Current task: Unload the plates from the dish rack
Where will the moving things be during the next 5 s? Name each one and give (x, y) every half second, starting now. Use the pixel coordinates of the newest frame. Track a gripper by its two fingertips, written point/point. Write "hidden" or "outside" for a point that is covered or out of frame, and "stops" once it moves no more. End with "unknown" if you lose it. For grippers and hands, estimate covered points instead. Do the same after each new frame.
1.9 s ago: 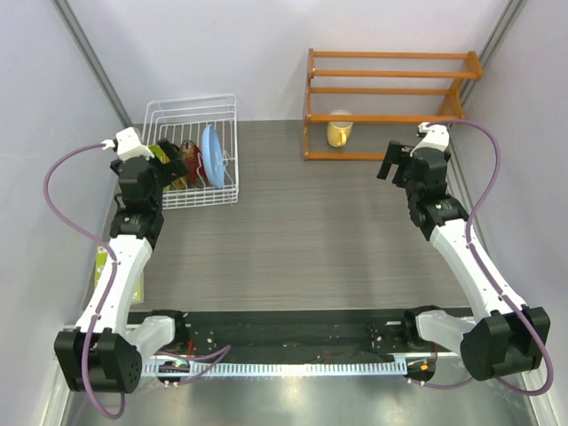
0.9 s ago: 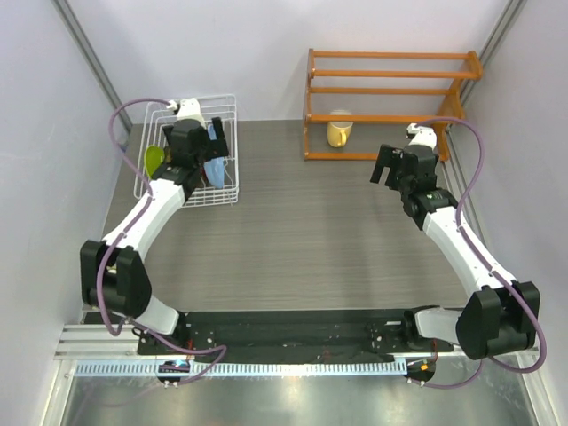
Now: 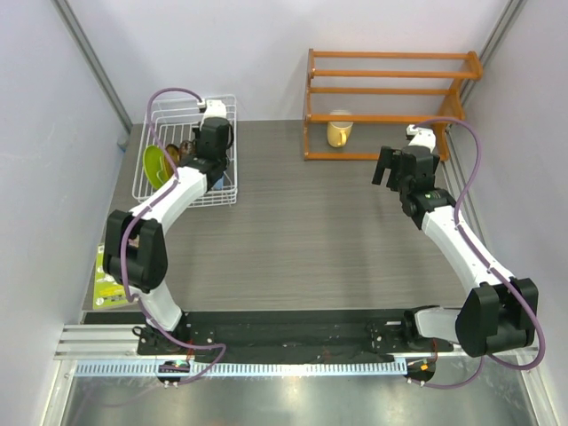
blue plate: (215, 156) (235, 144) (270, 123) (299, 190) (304, 188) (305, 184) (309, 185) (330, 199) (332, 209) (333, 215) (333, 215)
robot's left gripper: (204, 144)/(205, 144) (203, 128)/(203, 128) (230, 112)/(230, 112) (269, 179)/(269, 179) (273, 176)/(273, 176) (274, 175)/(274, 175) (273, 173)/(284, 172) (227, 174)/(257, 169) (191, 170)/(222, 161) (175, 175)/(203, 166) (184, 163)/(194, 160)
robot's right gripper: (380, 171)/(412, 177) (382, 172)/(414, 177) (391, 166)/(425, 174) (378, 167)/(408, 173) (343, 178)/(359, 185) (333, 185)/(347, 194) (332, 193)/(333, 194) (353, 206)/(355, 207) (352, 214)/(360, 218) (368, 200)/(389, 207) (371, 202)/(393, 209)

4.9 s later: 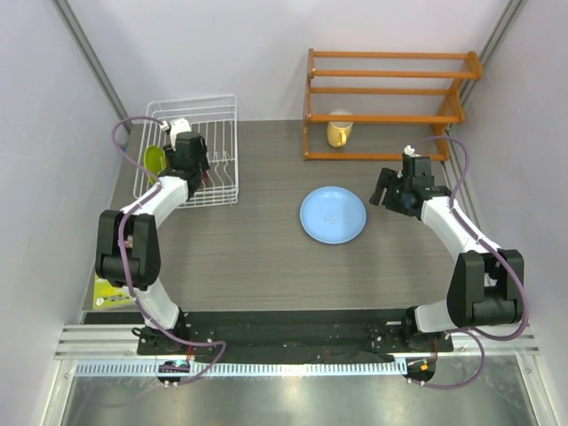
red floral plate: (195, 163) (196, 164) hidden (216, 147) (261, 168) (293, 175) (302, 179) (333, 196) (335, 212) stops
robot's left gripper: (182, 165)/(197, 160) (186, 162)/(186, 161) (184, 152)/(185, 152) (189, 144)/(189, 144) (254, 173)/(254, 173) (276, 173)/(277, 173) (286, 177)/(287, 177) (246, 174)/(268, 170) (204, 166)/(234, 160) (197, 170)/(229, 163) (188, 172)/(220, 165)
robot's right gripper: (371, 201)/(393, 208) (371, 204)/(392, 211) (371, 205)/(393, 212) (371, 190)/(392, 196) (337, 174)/(354, 180) (318, 179)/(330, 186) (317, 180)/(318, 181) (350, 195)/(352, 196) (349, 213)/(351, 214) (339, 207)/(356, 215) (352, 200)/(377, 206)

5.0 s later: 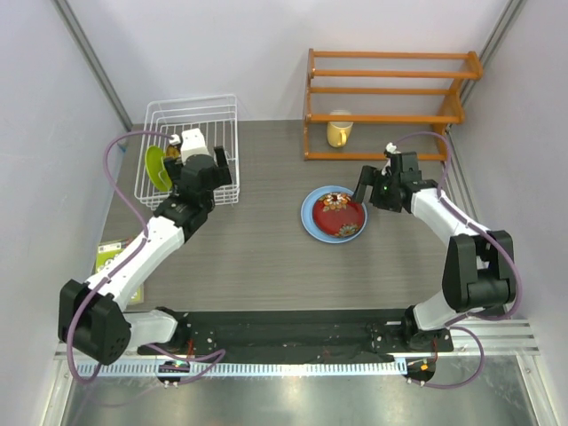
yellow patterned plate: (177, 167) hidden hidden hidden hidden hidden (283, 176) (295, 183) (331, 197) (341, 211) (340, 216)
robot's left gripper: (186, 172)/(218, 165) (152, 170)/(180, 158) (166, 160)/(177, 156) (169, 160)/(169, 160) (165, 140)/(165, 140) (211, 155)/(211, 154) (263, 173)/(264, 173) (269, 183)/(278, 179) (219, 175)/(246, 169) (175, 173)/(208, 163) (170, 176)/(203, 166)
robot's right gripper: (352, 199)/(378, 206) (357, 199)/(383, 204) (355, 203)/(382, 208) (355, 204)/(381, 210) (356, 204)/(382, 209) (333, 192)/(355, 197) (310, 178)/(328, 182) (310, 182)/(310, 182) (358, 195)/(359, 195) (356, 213)/(357, 213) (346, 213)/(365, 220)

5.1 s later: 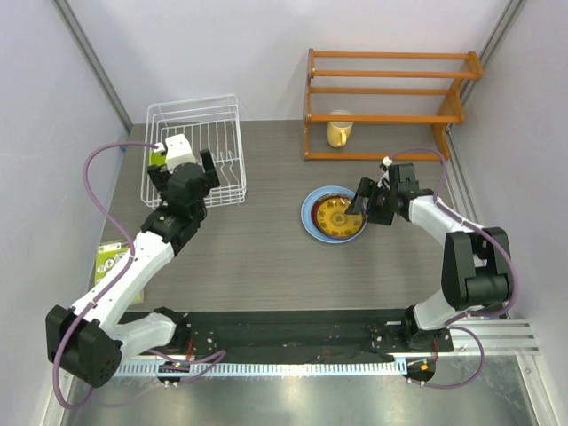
lime green plate: (163, 171) (163, 171) hidden (163, 171) (163, 171) (164, 171) hidden (213, 138) (256, 161) (295, 178) (304, 186)
robot's left gripper: (170, 176)/(203, 166) (146, 177)/(176, 164) (141, 167)/(168, 155) (141, 173)/(161, 164) (150, 167)/(154, 165) (152, 167)/(152, 167) (146, 150)/(146, 150) (162, 135)/(163, 135) (251, 172)/(251, 172) (276, 177)/(276, 177) (278, 186)/(288, 181)
robot's right gripper: (347, 212)/(367, 219) (364, 201)/(389, 208) (362, 209)/(387, 214) (361, 211)/(385, 216) (361, 212)/(384, 217) (361, 213)/(383, 217) (360, 213)/(383, 218) (363, 192)/(386, 197) (337, 175)/(356, 179) (317, 176)/(333, 181) (321, 183)/(321, 183)

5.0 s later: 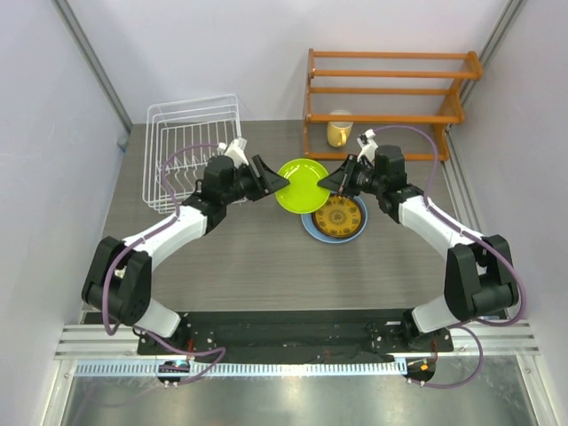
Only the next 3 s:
lime green plate: (303, 185) (343, 201) (341, 210) (341, 214) stops
robot's left gripper: (278, 186)/(288, 181) (234, 181)/(255, 176) (202, 184)/(226, 179) (199, 184)/(224, 180) (195, 186)/(226, 180) (193, 185)/(225, 179) (183, 183)/(217, 177)
robot's right gripper: (321, 183)/(321, 183) (362, 201)/(363, 202) (355, 212)/(358, 213) (344, 206)/(364, 214) (359, 200)/(386, 207) (382, 204)/(412, 213) (390, 210)/(420, 219)

